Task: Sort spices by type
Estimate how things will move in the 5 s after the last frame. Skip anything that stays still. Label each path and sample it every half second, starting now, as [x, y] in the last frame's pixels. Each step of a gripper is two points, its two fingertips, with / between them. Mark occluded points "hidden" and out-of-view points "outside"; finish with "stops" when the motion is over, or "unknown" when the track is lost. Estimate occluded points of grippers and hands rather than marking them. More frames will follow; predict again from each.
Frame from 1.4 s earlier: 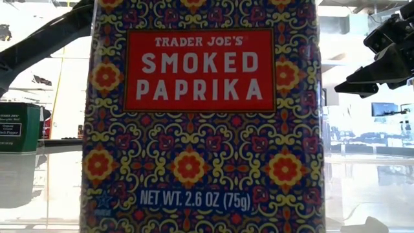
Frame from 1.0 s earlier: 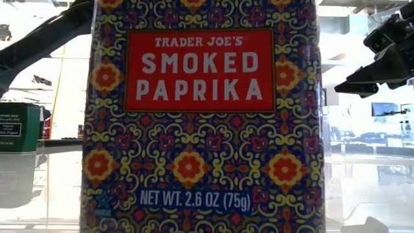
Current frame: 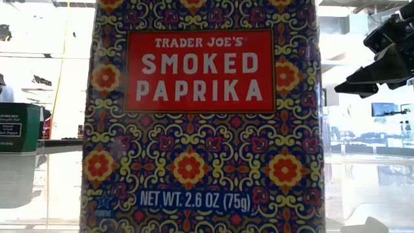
robot's left gripper: [175, 43]/[180, 37] [130, 40]/[131, 30] [124, 39]/[122, 24] [126, 41]/[123, 26] [139, 50]/[139, 40] [126, 50]/[122, 36] [122, 42]/[114, 30] [120, 50]/[110, 41] stops
robot's right gripper: [346, 82]/[334, 91] [347, 84]/[330, 82] [335, 67]/[326, 79] [325, 42]/[319, 57] [294, 22]/[294, 36] [299, 44]/[312, 52] [330, 31]/[350, 38] [351, 36]/[384, 44] [334, 18]/[366, 45] [353, 43]/[386, 59] [395, 26]/outside

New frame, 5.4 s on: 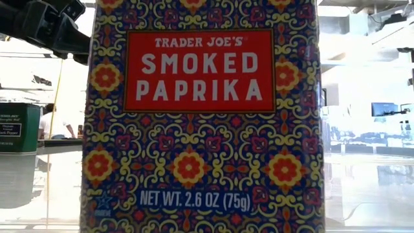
robot's left gripper: [120, 51]/[110, 41] [119, 52]/[110, 42] [119, 54]/[109, 44] [119, 54]/[109, 44] [118, 53]/[106, 40] [118, 51]/[110, 40] [114, 49]/[106, 37] [112, 50]/[104, 37] [112, 52]/[104, 38] stops
robot's right gripper: outside outside outside outside outside [282, 29]/[293, 39] [251, 43]/[257, 53] [240, 74]/[244, 82] [227, 107]/[228, 110] [219, 113]/[220, 115] [220, 113]/[220, 115]

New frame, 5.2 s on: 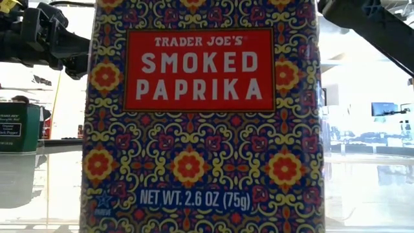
robot's left gripper: [112, 54]/[104, 39] [112, 54]/[104, 39] [111, 53]/[103, 37] [105, 42]/[95, 26] [121, 22]/[105, 1] [109, 16]/outside [62, 32]/outside [84, 55]/[82, 15] [70, 58]/[71, 4] outside [23, 20]/outside
robot's right gripper: [220, 113]/[221, 115] [220, 112]/[221, 115] [216, 52]/[227, 63] [252, 25]/[272, 38] [300, 31]/[327, 49] [353, 33]/[367, 55] [376, 26]/[376, 50] [380, 19]/[378, 47] [380, 19]/[378, 47] [381, 18]/[376, 46] [380, 13]/[373, 44]

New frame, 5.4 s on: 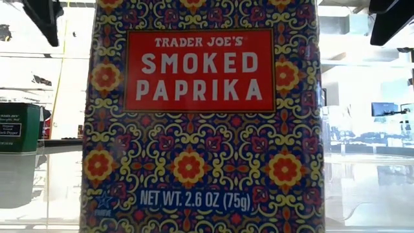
green black pepper tin: [16, 128] [16, 128] [16, 128] [18, 127] [33, 116] [82, 78] hidden hidden hidden hidden hidden
robot's left gripper: [56, 35]/[48, 12] [54, 60]/[29, 47] [43, 95]/[8, 89] [31, 108]/outside [32, 98]/[20, 96] [101, 58]/[95, 54] [195, 36]/[196, 32] [226, 45]/[230, 39] [237, 39]/[242, 32] [244, 33]/[249, 26] [245, 33]/[249, 26]
robot's right gripper: [376, 11]/[375, 44] [337, 20]/[355, 48] [308, 27]/[333, 53] [306, 29]/[330, 53] [293, 25]/[322, 53] [316, 24]/[336, 38] [337, 31]/[344, 47] [304, 40]/[305, 57] [281, 38]/[280, 52] [257, 36]/[255, 51] [255, 41]/[253, 48]

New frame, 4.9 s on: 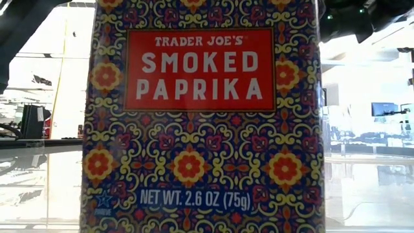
robot's left gripper: [245, 33]/[249, 26] [246, 33]/[251, 25] [239, 27]/[247, 16] [224, 34]/[231, 28] [237, 24]/[247, 9] [266, 6]/outside [278, 1]/outside outside outside outside outside
robot's right gripper: [254, 41]/[253, 47] [254, 43]/[253, 49] [268, 48]/[268, 54] [296, 32]/[295, 39] [307, 29]/[305, 37] outside outside outside outside outside outside

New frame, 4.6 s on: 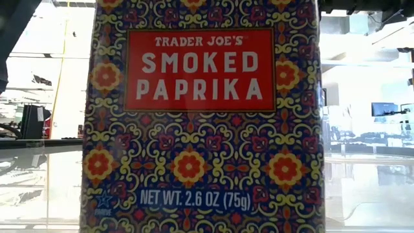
robot's left gripper: outside outside [274, 15]/[278, 6] [246, 34]/[249, 29] [244, 39]/[246, 35] [243, 41]/[245, 37] [243, 41]/[244, 38] [246, 35]/[248, 31] [247, 34]/[249, 30] [247, 34]/[250, 29] [239, 41]/[244, 35]
robot's right gripper: outside outside/[280, 1] outside/[289, 6] outside/[288, 15] [264, 7]/[260, 17] [259, 24]/[256, 31] [258, 25]/[255, 33] [256, 25]/[253, 34] [258, 25]/[256, 32] [259, 27]/[258, 32] [280, 38]/[277, 42]

